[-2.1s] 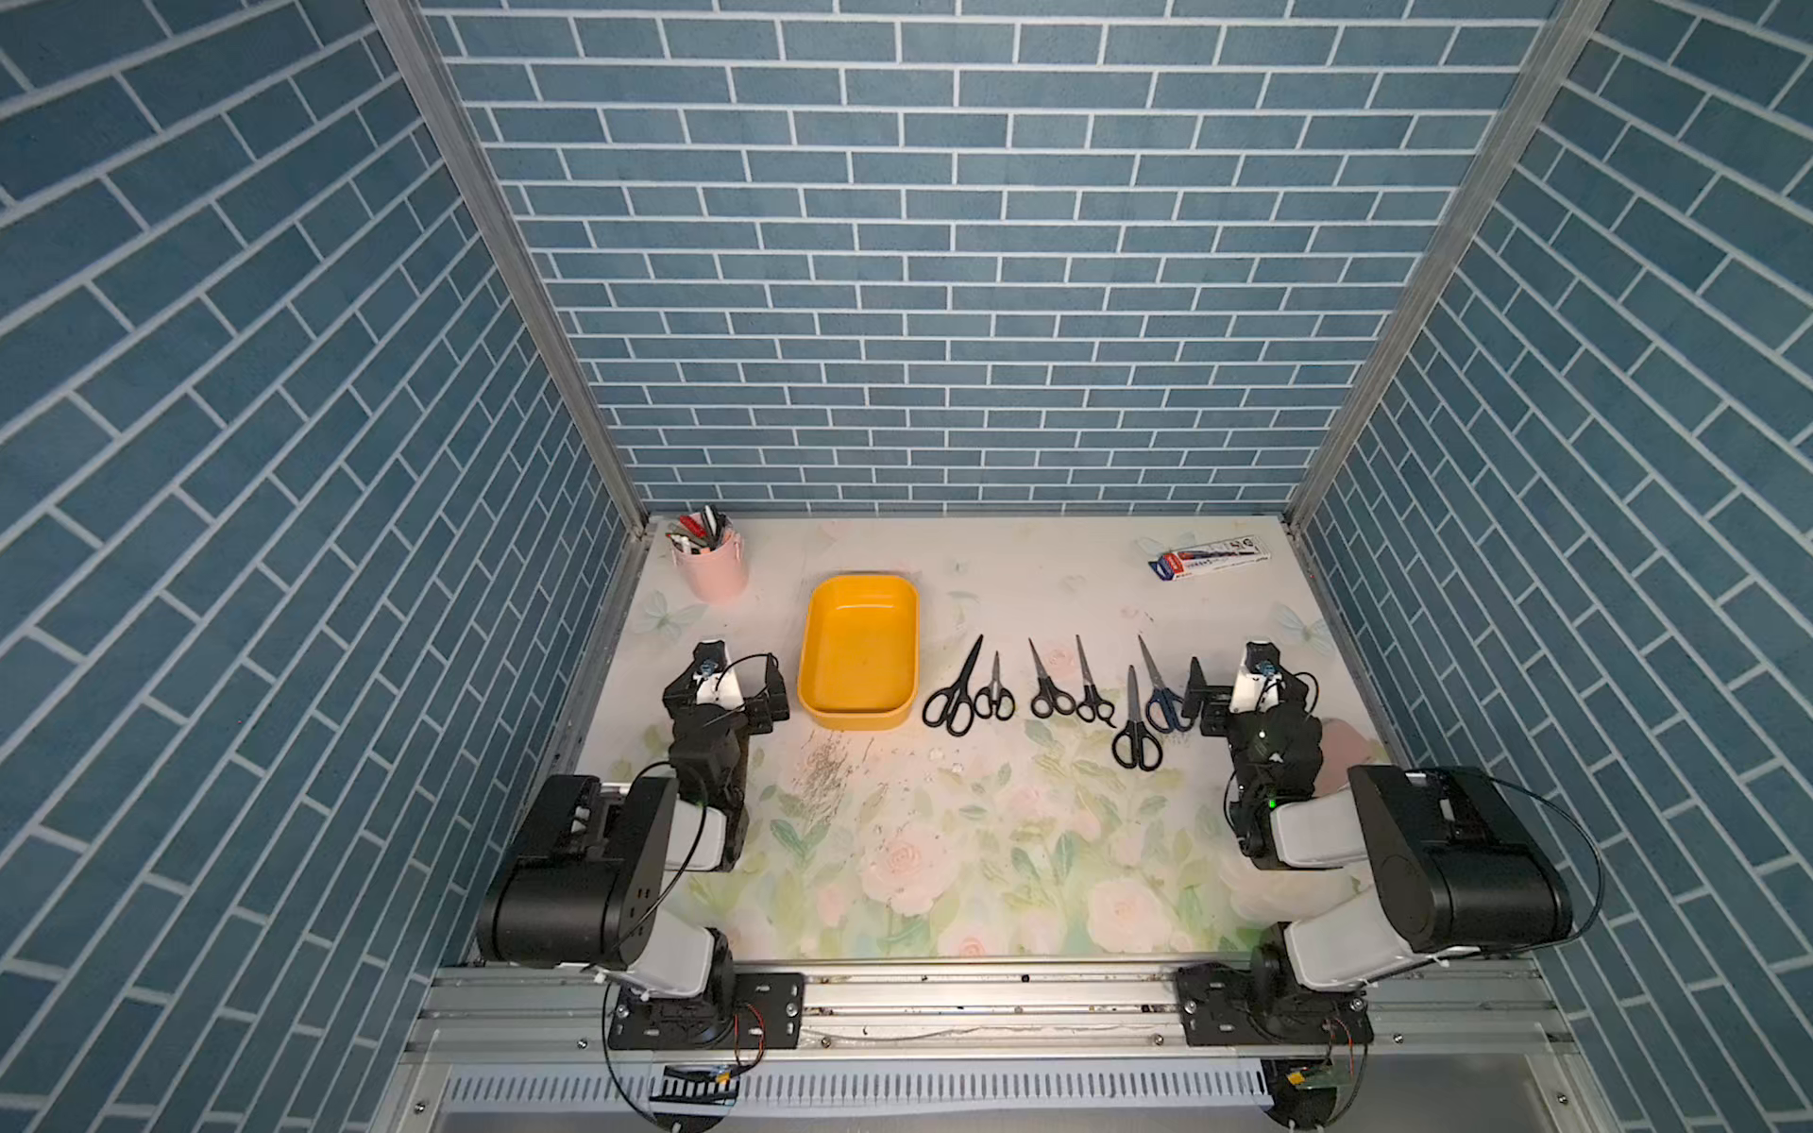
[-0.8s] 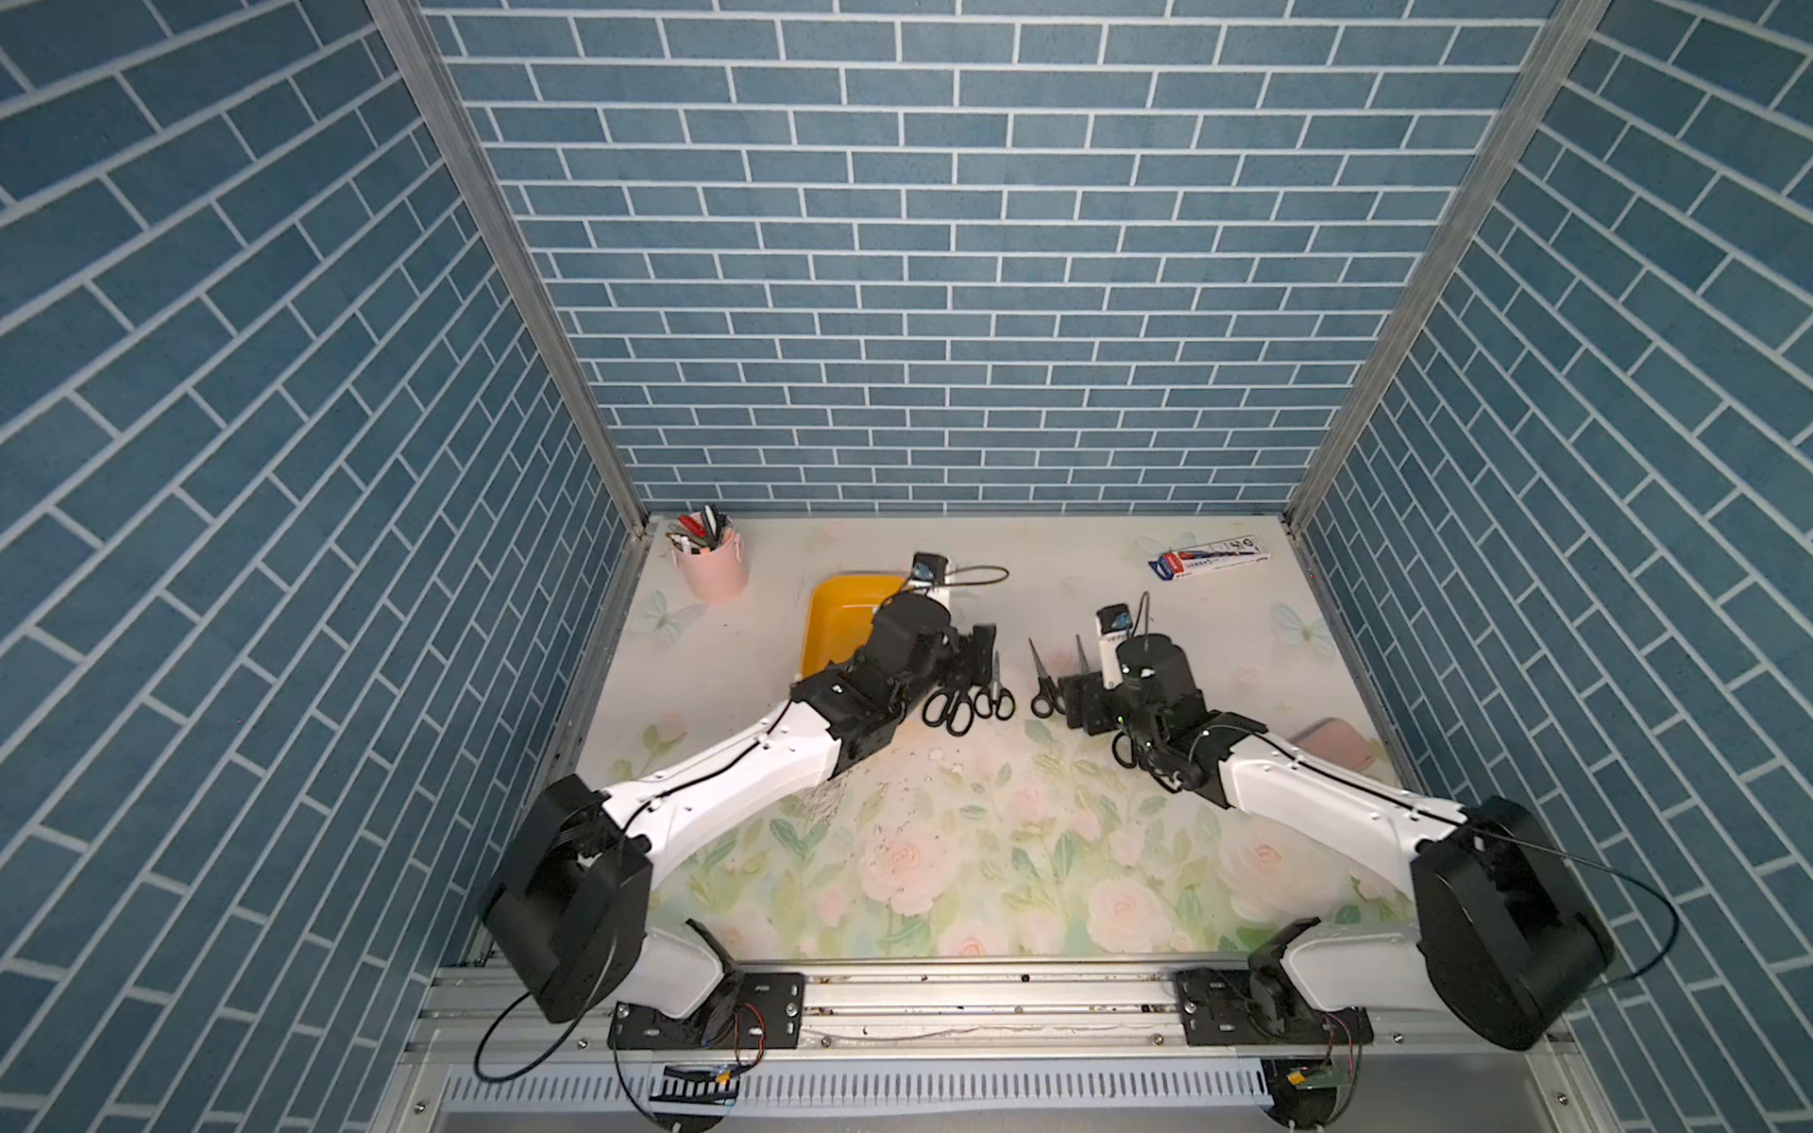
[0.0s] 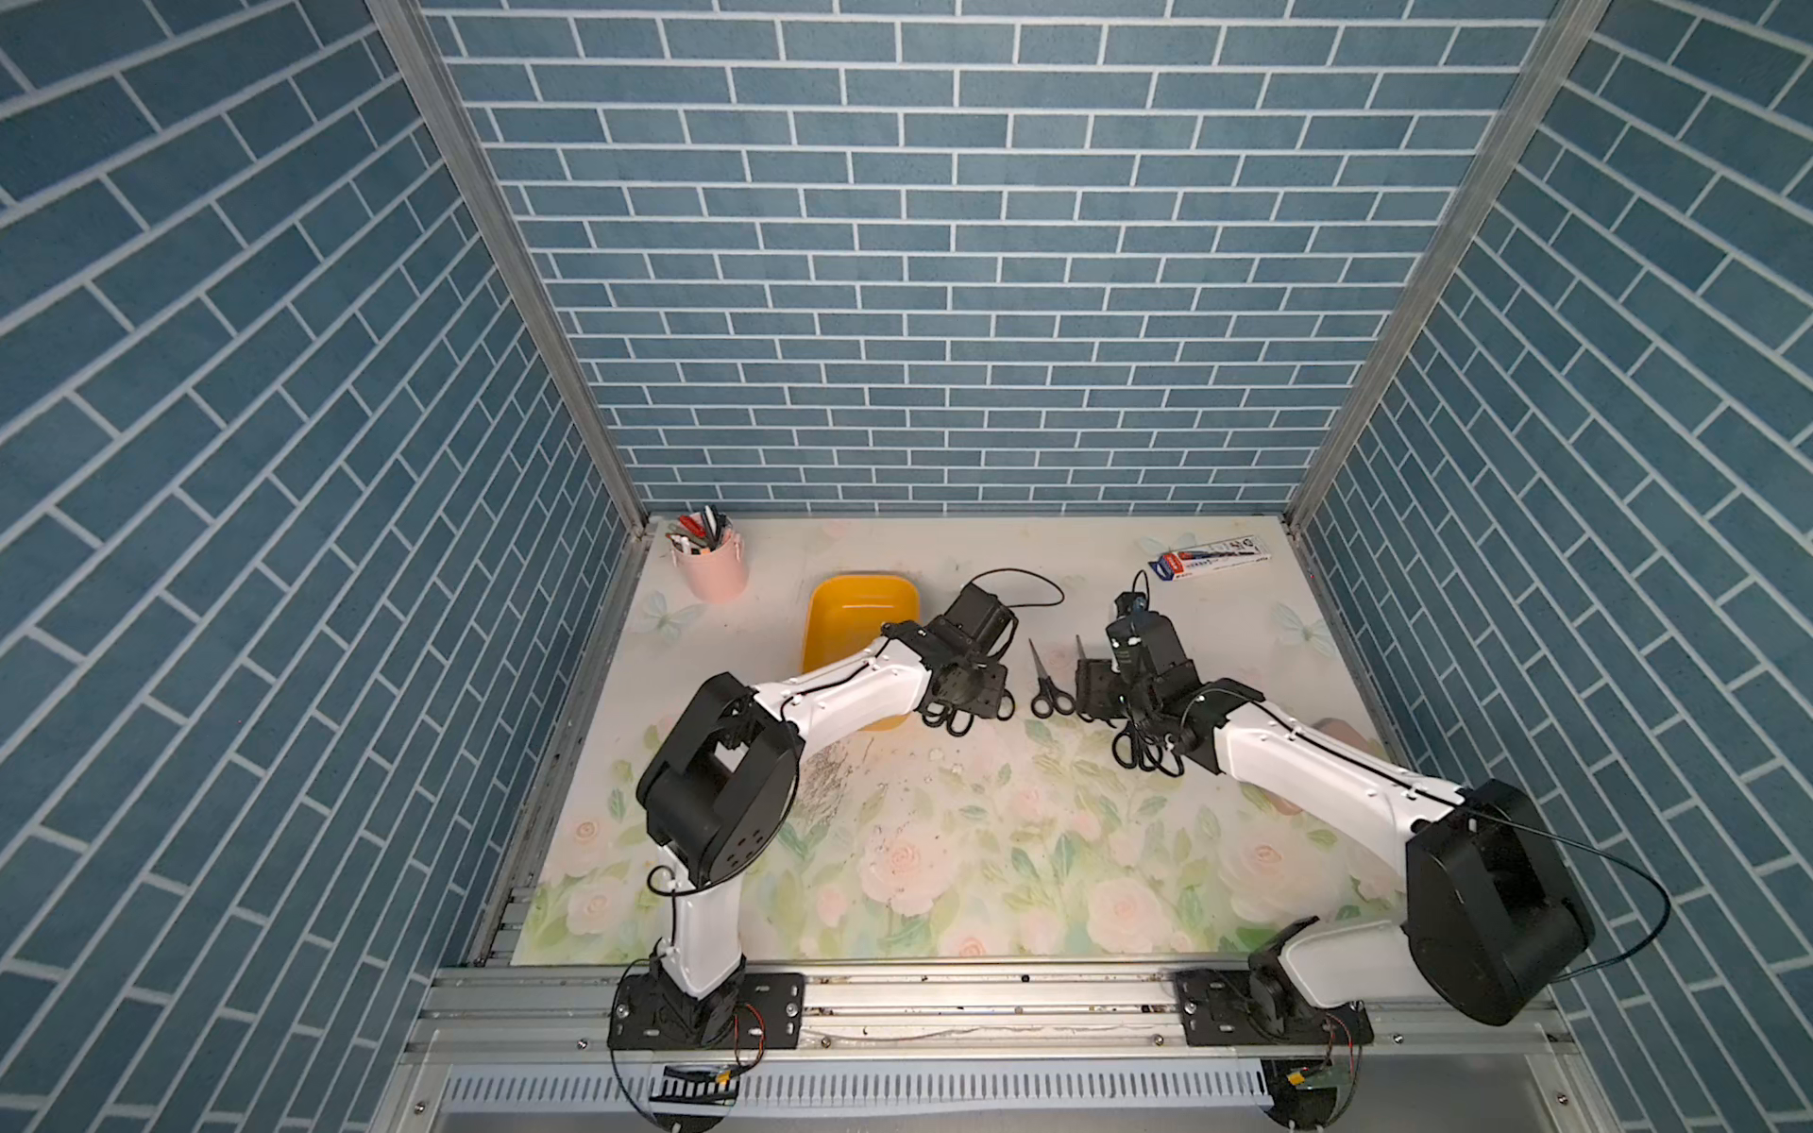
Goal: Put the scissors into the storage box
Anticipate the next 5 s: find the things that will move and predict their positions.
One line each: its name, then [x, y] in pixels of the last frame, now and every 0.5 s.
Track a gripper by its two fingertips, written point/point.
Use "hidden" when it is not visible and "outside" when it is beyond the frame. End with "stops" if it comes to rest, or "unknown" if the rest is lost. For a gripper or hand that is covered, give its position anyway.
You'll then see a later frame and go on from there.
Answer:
large all-black scissors: [955, 691] [955, 691] [955, 691] [955, 686] [955, 651] [918, 660] [882, 668] [853, 674] stops
robot's left gripper: [963, 686]/[996, 695] [946, 704]/[975, 714] [947, 709]/[968, 716] [957, 708]/[971, 712] [964, 659]/[979, 663] [853, 665]/[869, 664] [848, 692]/[863, 693] [841, 686]/[871, 688] [915, 630]/[946, 631] [1020, 705]/[1051, 709] [1027, 703]/[1057, 707]
robot's right gripper: [1079, 675]/[1128, 676] [1088, 679]/[1138, 680] [1097, 684]/[1148, 684] [1101, 688]/[1154, 688] [1100, 678]/[1152, 679] [1078, 682]/[1129, 680] [1070, 687]/[1120, 683] [1069, 688]/[1119, 683] [1089, 674]/[1141, 673] [1136, 663]/[1191, 670] [1128, 682]/[1181, 688]

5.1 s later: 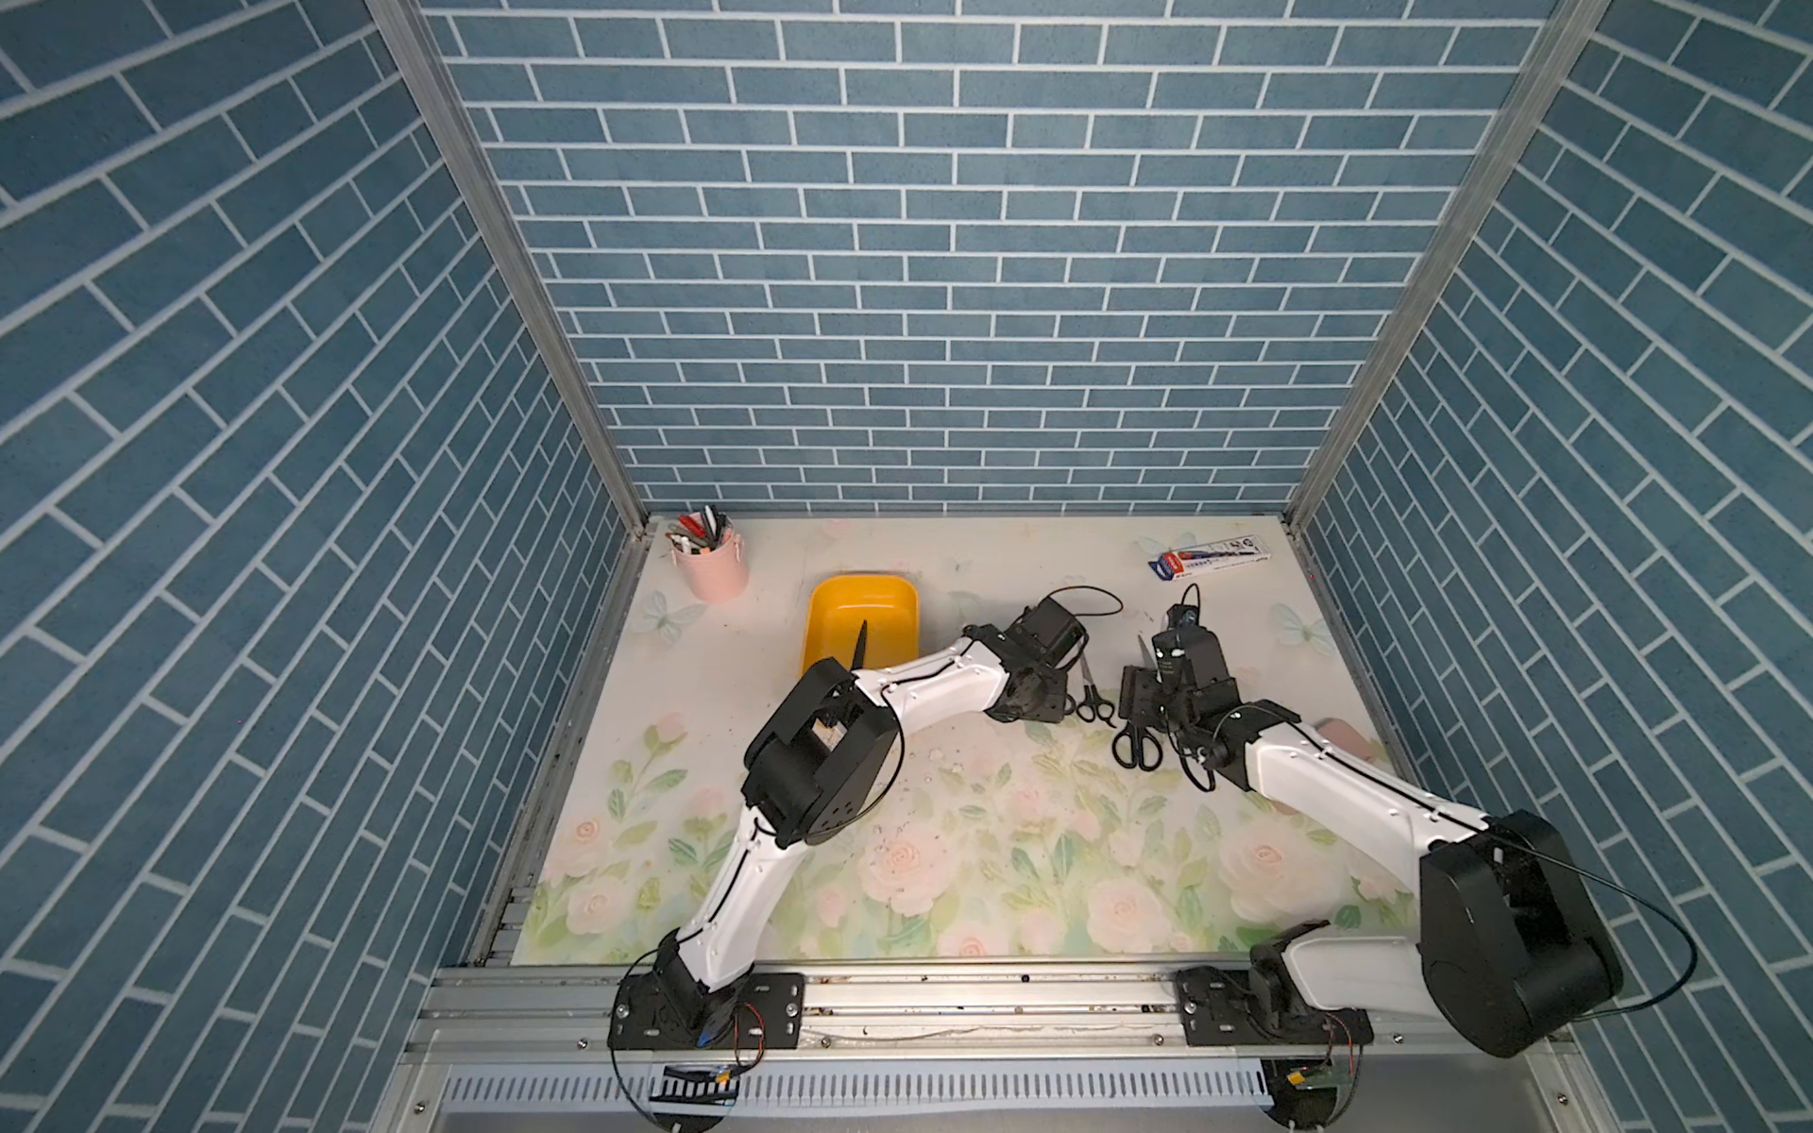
robot's left gripper: [1024, 701]/[1053, 705] [1006, 685]/[1037, 688] [998, 704]/[1025, 707] [985, 694]/[1011, 697] [984, 687]/[1009, 690] [980, 677]/[1003, 679] [985, 680]/[991, 681] [939, 693]/[951, 696] [911, 614]/[934, 615] [893, 655]/[918, 661] [891, 662]/[917, 668]
robot's right gripper: [1127, 681]/[1179, 687] [1122, 685]/[1174, 690] [1123, 688]/[1175, 693] [1124, 695]/[1176, 699] [1123, 695]/[1175, 700] [1121, 695]/[1173, 700] [1121, 695]/[1173, 699] [1117, 701]/[1169, 703] [1005, 673]/[1029, 666] [1001, 675]/[1023, 668] [1003, 680]/[1016, 677]

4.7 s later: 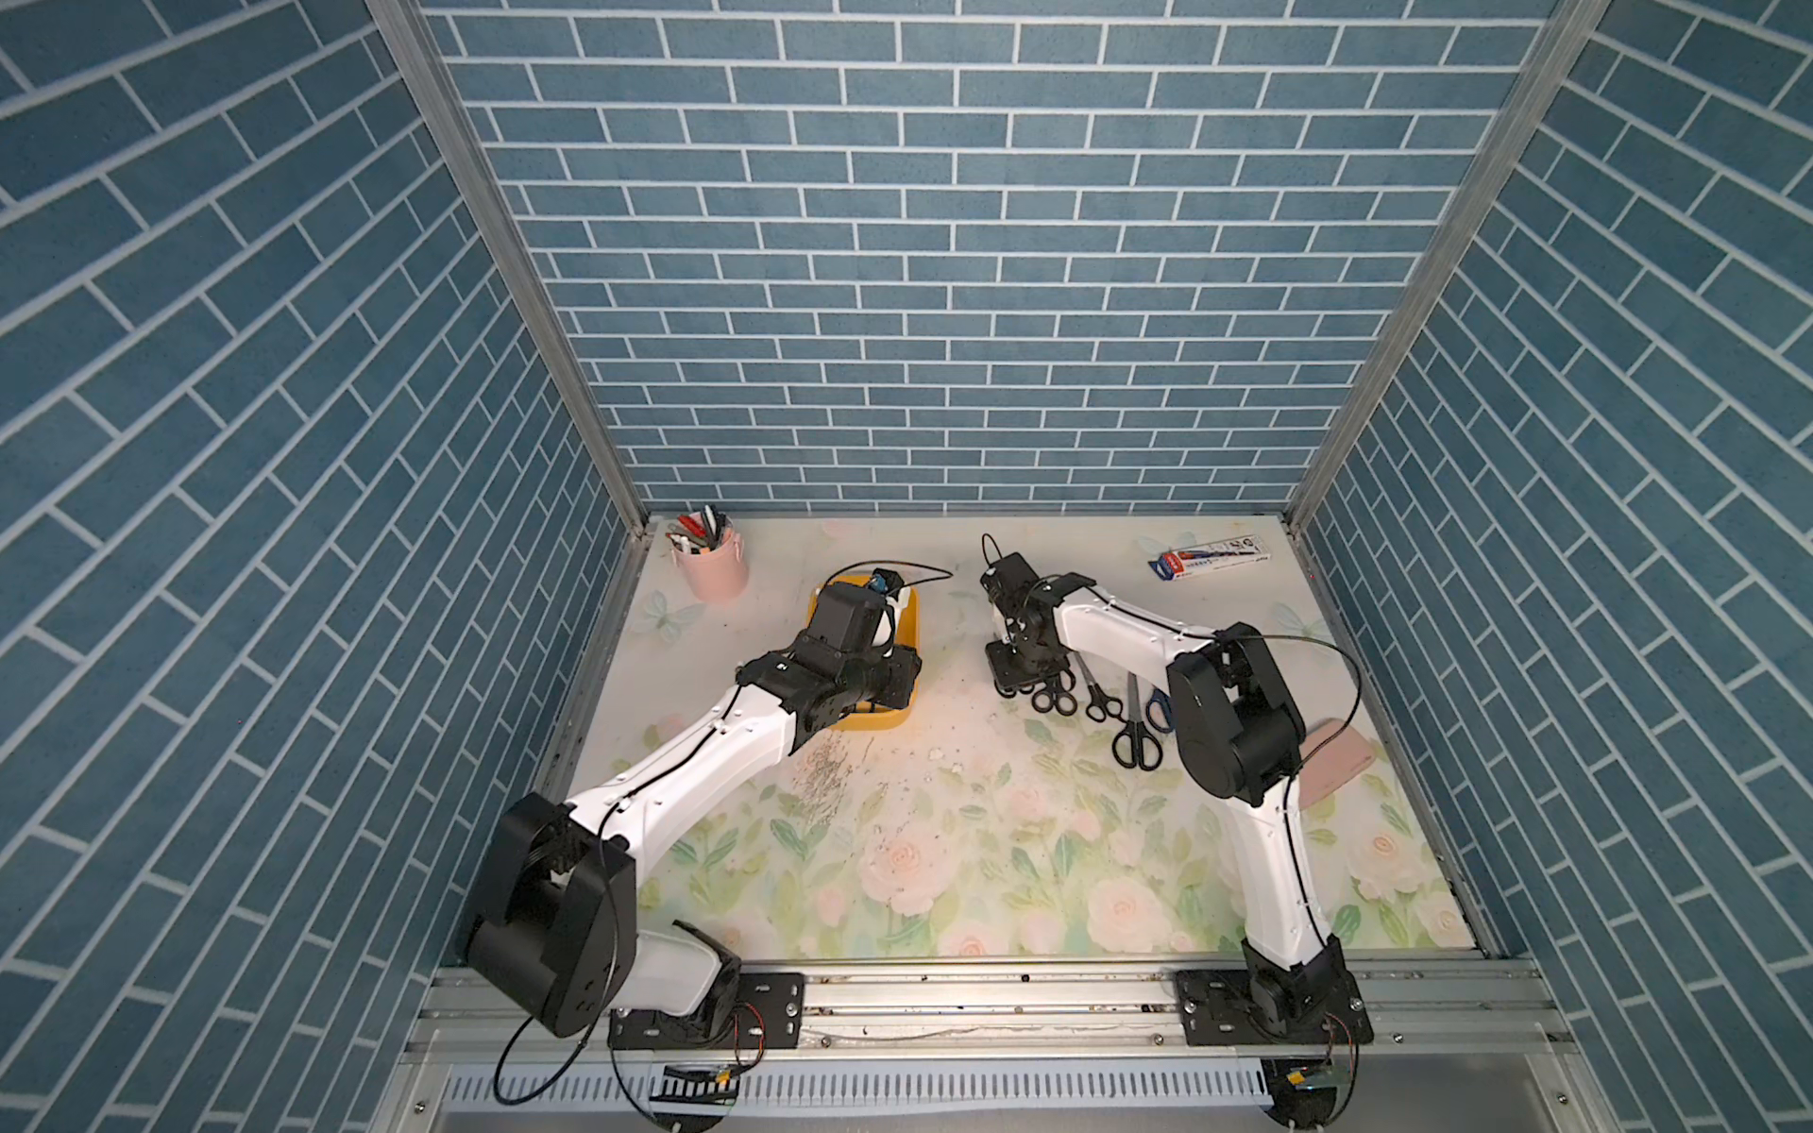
small black-handled scissors: [1011, 671] [1011, 671] [1003, 734] [1003, 736] [1003, 736] [957, 646] [898, 632] [875, 663] [875, 663] hidden hidden
robot's left gripper: [894, 659]/[920, 665] [883, 660]/[909, 666] [861, 657]/[889, 661] [857, 656]/[885, 660] [840, 650]/[869, 651] [778, 649]/[808, 642] [761, 645]/[791, 636] [761, 649]/[792, 639] [854, 612]/[894, 613] [996, 676]/[1034, 702] [970, 674]/[1010, 700]
robot's right gripper: [1004, 683]/[1024, 677] [1002, 686]/[1013, 682] [1000, 746]/[1011, 741] [998, 754]/[1017, 747] [997, 752]/[1008, 748] [961, 663]/[973, 659] [894, 645]/[905, 642] [854, 666]/[881, 660] [952, 588]/[990, 584] [1053, 680]/[1087, 678] [1041, 699]/[1068, 698]

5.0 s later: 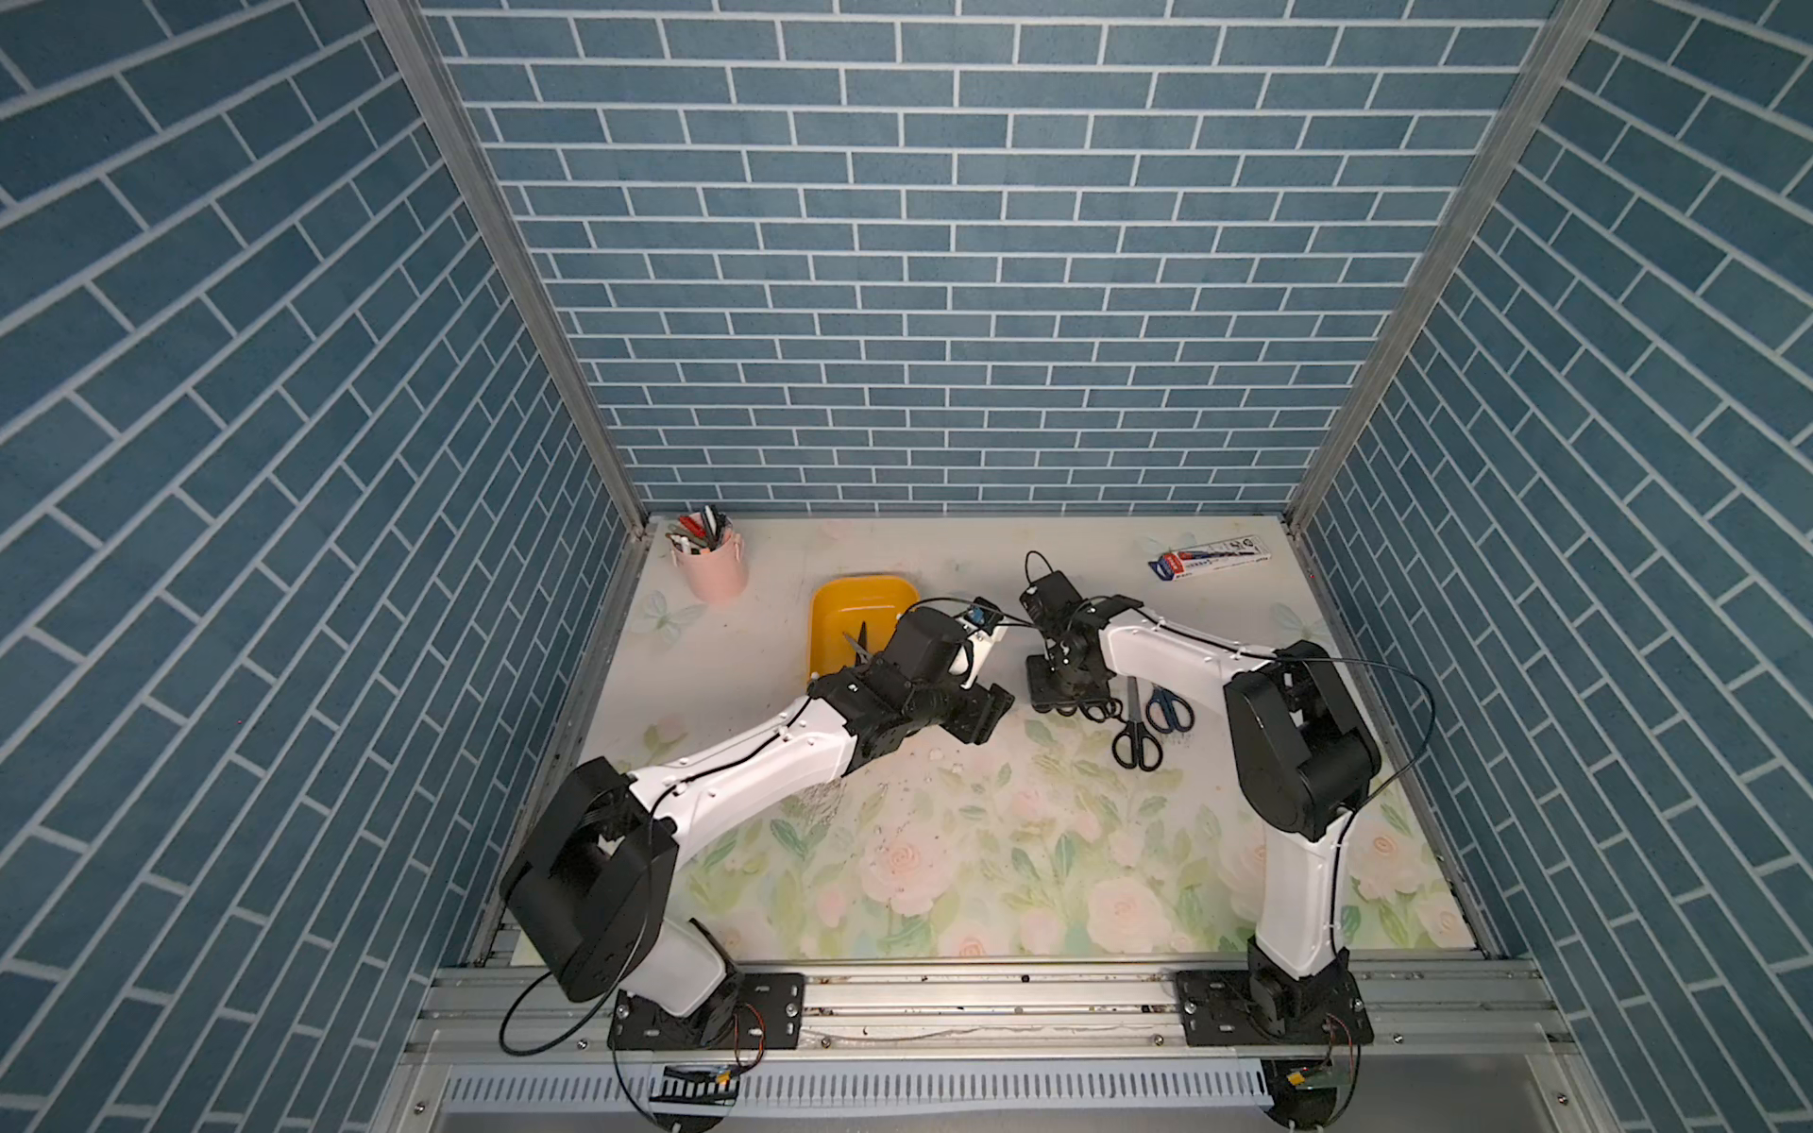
yellow storage box: [864, 651] [864, 651] [864, 651] [864, 651] [864, 651] [864, 651] [865, 651] [875, 652] [892, 654] [910, 656] [921, 657]
large all-black scissors: [856, 677] [856, 677] hidden [856, 677] [856, 677] [856, 677] [856, 677] [863, 675] [880, 678] [896, 681] [907, 683]
small black-handled scissors: hidden hidden hidden [875, 663] [875, 663] [875, 663] [876, 663] [883, 663] [898, 665] [914, 667] [922, 668]
medium black-handled scissors: [1054, 683] hidden hidden [952, 626] [883, 642] [876, 651] [882, 651] [891, 649] [906, 649] [920, 649] [929, 649]
robot's left gripper: [971, 674]/[1011, 701] [966, 672]/[1007, 699] [911, 649]/[955, 665] [770, 651]/[809, 638] [757, 663]/[790, 651] [764, 670]/[798, 658] [793, 666]/[824, 658] [825, 658]/[836, 656] [849, 661]/[858, 660] [850, 658]/[858, 657] [867, 666]/[877, 664]
robot's right gripper: [1040, 699]/[1068, 697] [1044, 700]/[1064, 699] [1049, 694]/[1059, 694] [966, 653]/[975, 651] [882, 661]/[891, 659] [857, 665]/[883, 661] [958, 614]/[991, 612] [1123, 694]/[1159, 700] [1134, 750]/[1167, 754] [1131, 750]/[1161, 753] [1129, 733]/[1157, 736]

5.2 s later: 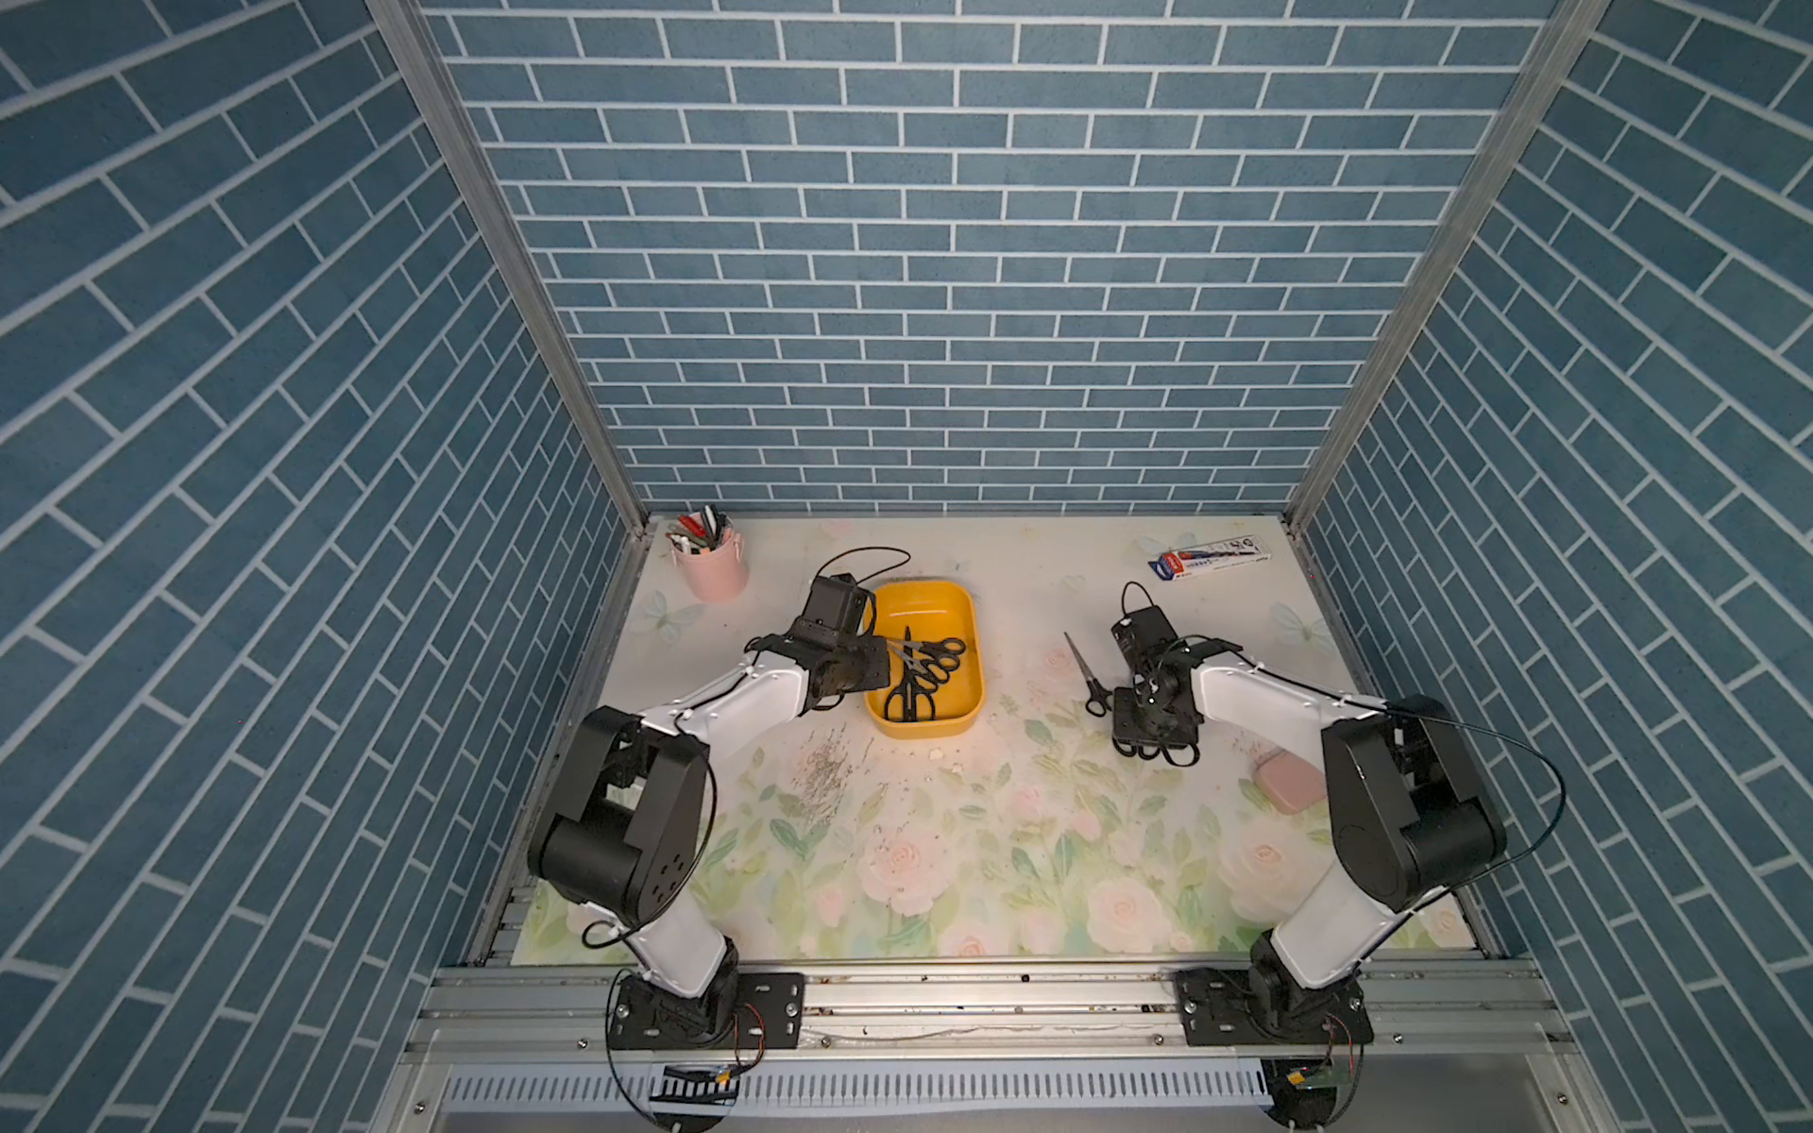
large black-handled steel scissors: [1133, 717] [1130, 714] [1130, 714] [1136, 694] [1006, 612] [910, 650] [911, 665] stops
robot's left gripper: [868, 665]/[878, 664] [863, 668]/[883, 666] [854, 631]/[896, 625] [849, 612]/[899, 606] [822, 639]/[873, 632] [790, 662]/[843, 653] [790, 663]/[844, 654] [793, 655]/[847, 647] [980, 646]/[1025, 684] [1031, 682]/[1075, 727] [1026, 681]/[1072, 725]
robot's right gripper: [1126, 733]/[1155, 736] [1126, 732]/[1142, 734] [1128, 732]/[1140, 734] [1131, 711]/[1144, 712] [1003, 636]/[1014, 635] [908, 675]/[919, 673] [902, 677]/[919, 676] [901, 660]/[942, 655] [1157, 674]/[1203, 679] [1159, 712]/[1195, 714] [1161, 709]/[1182, 711]

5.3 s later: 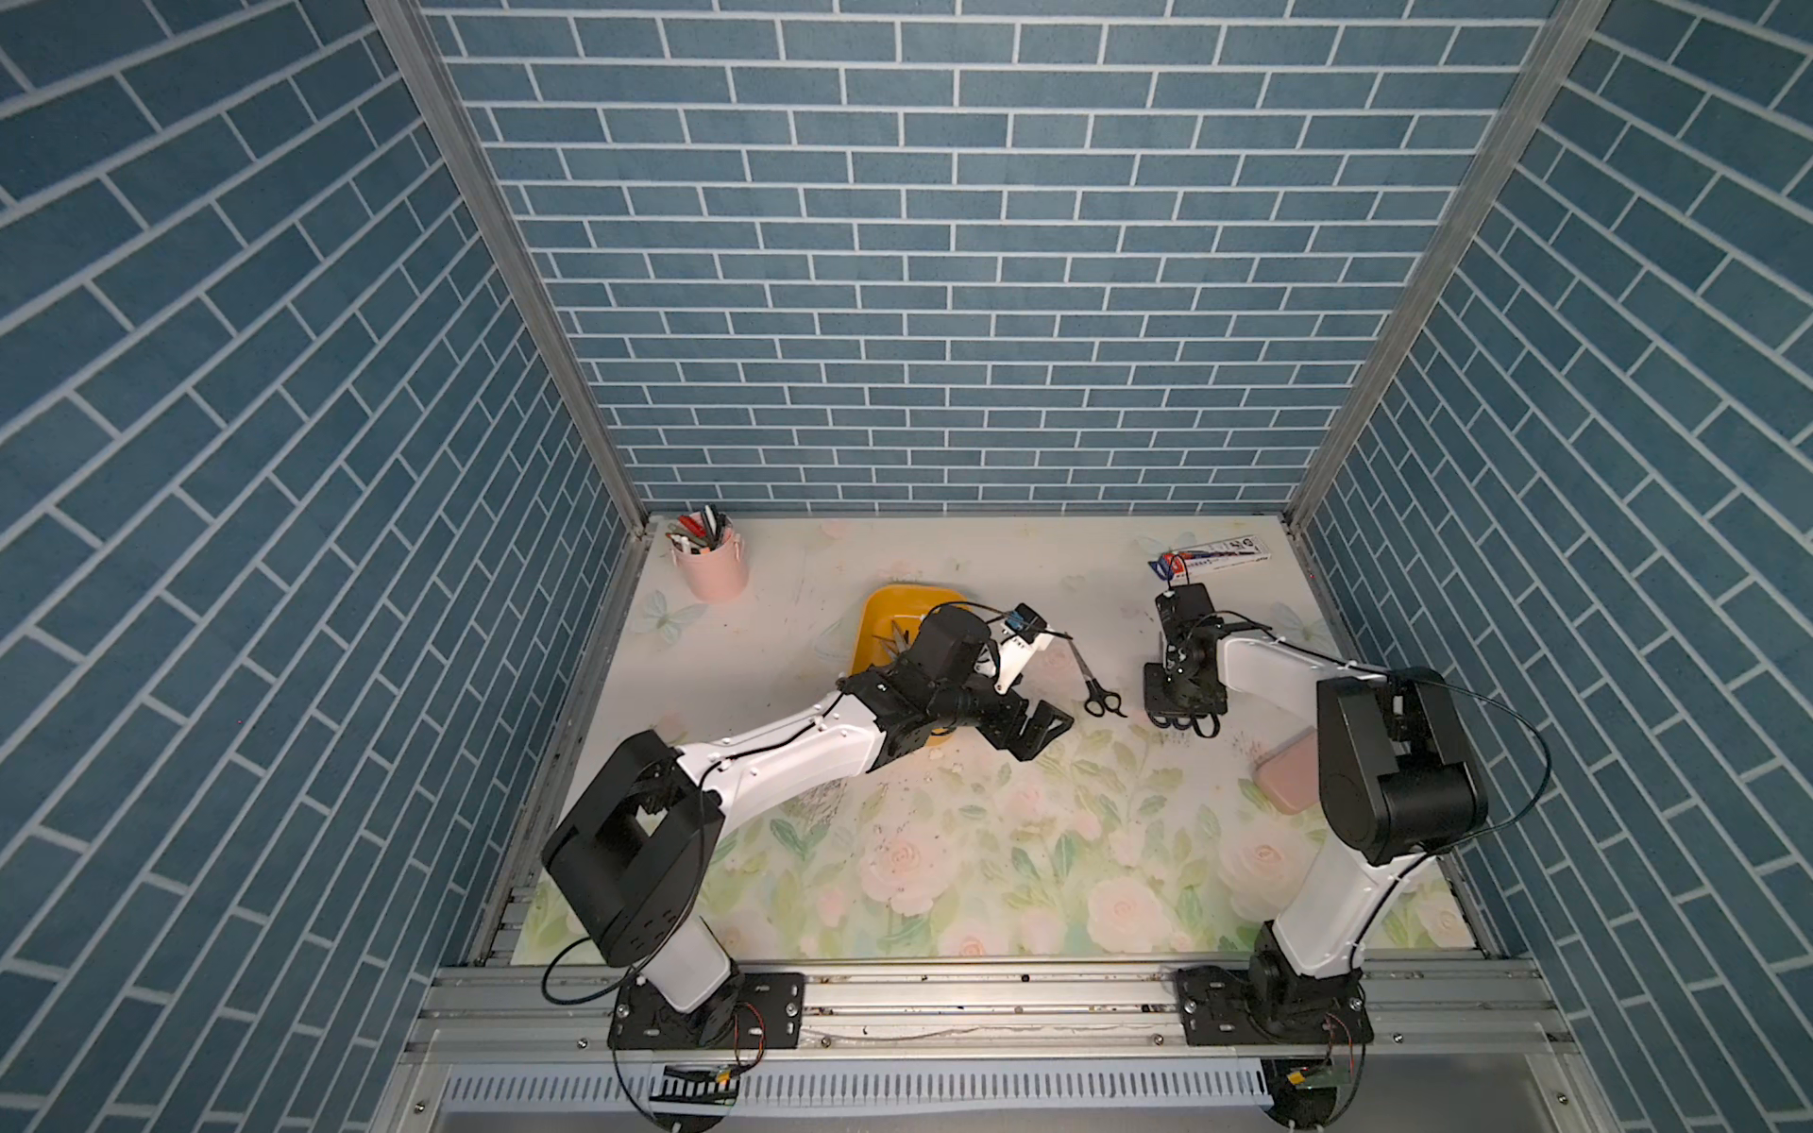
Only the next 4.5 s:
blue-handled scissors: [1167, 688] [1169, 669] [1134, 630] [1023, 596] [935, 635] [915, 666] [915, 671] hidden hidden hidden
robot's left gripper: [1023, 679]/[1071, 723] [1021, 675]/[1070, 720] [970, 644]/[1025, 683] [824, 623]/[891, 622] [757, 658]/[824, 637] [758, 659]/[826, 639] [821, 638]/[888, 640] [1002, 662]/[1050, 704] stops
robot's right gripper: [1165, 707]/[1176, 707] [1168, 711]/[1179, 712] [1142, 643]/[1153, 642] [1026, 612]/[1037, 609] [919, 649]/[929, 647] [892, 675]/[918, 672] [950, 602]/[985, 594] [1101, 678]/[1127, 673] [1100, 697]/[1121, 691] [1096, 710]/[1111, 705]

